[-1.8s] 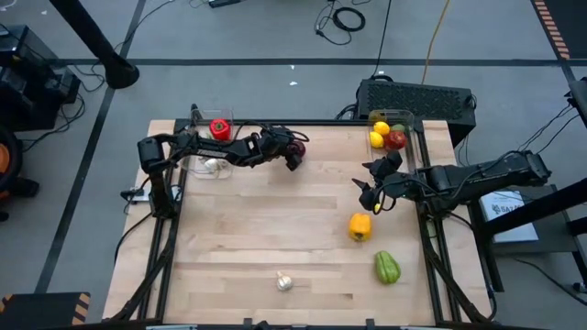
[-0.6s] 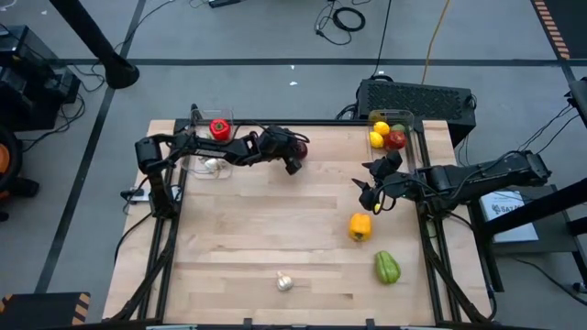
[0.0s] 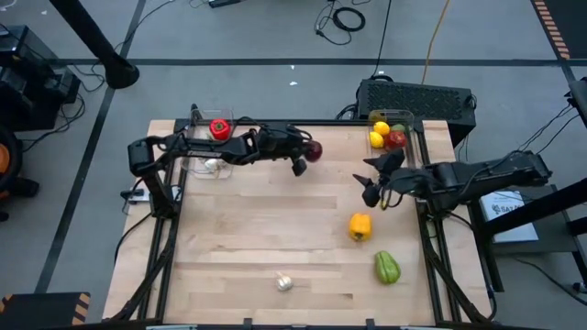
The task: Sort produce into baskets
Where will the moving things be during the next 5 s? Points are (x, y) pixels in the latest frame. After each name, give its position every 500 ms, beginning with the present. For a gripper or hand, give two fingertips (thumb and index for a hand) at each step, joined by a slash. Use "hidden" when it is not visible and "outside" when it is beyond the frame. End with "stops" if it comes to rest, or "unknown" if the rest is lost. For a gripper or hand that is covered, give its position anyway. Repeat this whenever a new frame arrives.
dark red onion: (312, 150) (337, 149) (338, 147) (340, 145) stops
robot's left gripper: (312, 146)/(312, 147) (335, 142)/(335, 143) (353, 140)/(353, 140) (332, 143)/(332, 143) (330, 128)/(330, 128) (325, 146)/(325, 146) (306, 157)/(306, 157) (296, 147)/(296, 147) (301, 131)/(301, 132) stops
robot's right gripper: (354, 175)/(363, 161) (358, 177)/(364, 160) (362, 181)/(366, 161) (364, 178)/(372, 162) (355, 160)/(367, 146) (356, 149)/(365, 138) (349, 148)/(354, 142) (347, 154)/(355, 144) (347, 152)/(356, 145) (343, 152)/(353, 146) (334, 156)/(345, 151)

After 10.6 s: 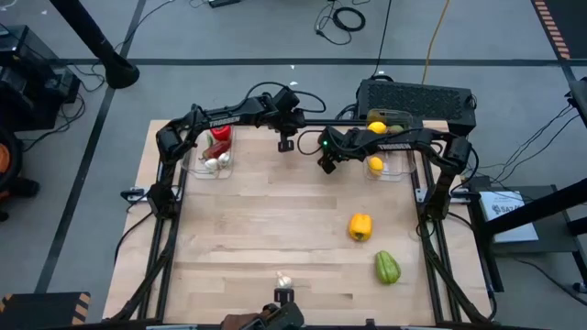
dark red onion: (328, 141) (322, 144) (323, 142) (322, 141) (321, 142) stops
hand on the left: (256, 324)/(271, 312) (252, 320)/(267, 307) (252, 321)/(266, 310) (254, 324)/(268, 314) (253, 327)/(266, 318) (254, 326)/(269, 317) (256, 325)/(271, 315) (258, 324)/(272, 314) (257, 324)/(271, 314) (261, 326)/(276, 319) (267, 328)/(279, 322)
robot's left gripper: (296, 132)/(296, 132) (293, 128)/(293, 128) (292, 132)/(292, 132) (293, 134)/(293, 134) (289, 141)/(289, 142) (293, 141)/(293, 141) (297, 139)/(297, 139) (297, 139)/(297, 139) (295, 139)/(295, 139) (299, 143)/(299, 143) (301, 151)/(301, 151)
robot's right gripper: (335, 151)/(336, 150) (334, 153)/(338, 148) (332, 155)/(336, 150) (336, 156)/(339, 148) (335, 154)/(337, 146) (332, 150)/(333, 143) (333, 144)/(333, 137) (329, 152)/(329, 144) (331, 151)/(332, 144) (324, 160)/(326, 152) (321, 166)/(323, 159)

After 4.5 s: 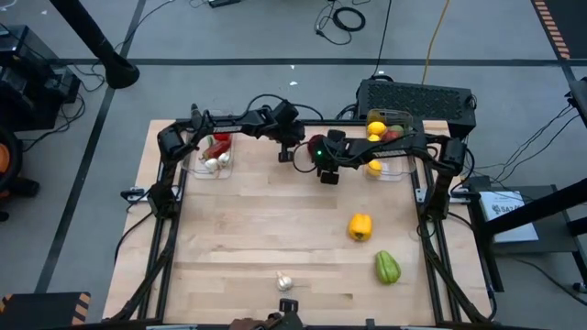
robot's left gripper: (299, 143)/(299, 143) (301, 151)/(301, 151) (299, 148)/(299, 148) (286, 146)/(286, 146) (295, 147)/(295, 147) (299, 143)/(299, 143) (299, 143)/(299, 143) (303, 143)/(303, 143) (306, 144)/(306, 144) stops
robot's right gripper: (324, 160)/(326, 152) (321, 166)/(323, 159) (321, 158)/(322, 153) (325, 147)/(325, 146) (326, 155)/(326, 153) (324, 154)/(326, 149) (330, 153)/(331, 146) (326, 153)/(328, 146) (325, 151)/(327, 146) stops

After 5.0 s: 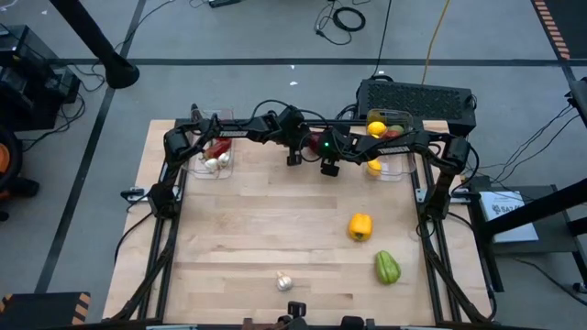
dark red onion: (317, 142) (319, 141) (327, 142) (343, 144) (345, 143) hidden hidden hidden hidden hidden hidden
robot's left gripper: (307, 146)/(307, 146) (307, 146)/(307, 146) (283, 149)/(283, 150) (278, 152)/(278, 152) (280, 152)/(280, 152) (281, 153)/(281, 153) (281, 153)/(281, 153) (282, 152)/(282, 152) (285, 151)/(285, 151) (296, 141)/(296, 141) (288, 138)/(288, 138)
robot's right gripper: (326, 148)/(326, 147) (326, 147)/(326, 147) (332, 146)/(332, 146) (347, 148)/(347, 148) (340, 149)/(341, 146) (340, 149)/(341, 144) (341, 149)/(342, 147) (342, 150)/(342, 150) (346, 160)/(346, 159) (343, 170)/(345, 165) (344, 164)/(348, 160)

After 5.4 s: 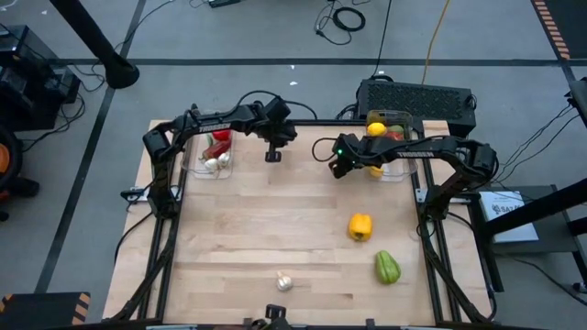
hand on the left: outside outside (263, 327)/(277, 319) (269, 326)/(283, 317) (270, 325)/(284, 315) (270, 323)/(284, 313) stops
robot's left gripper: (286, 144)/(286, 144) (287, 150)/(287, 150) (303, 133)/(303, 133) (304, 136)/(304, 137) (305, 139)/(305, 139) (306, 137)/(306, 137) (307, 134)/(307, 134) stops

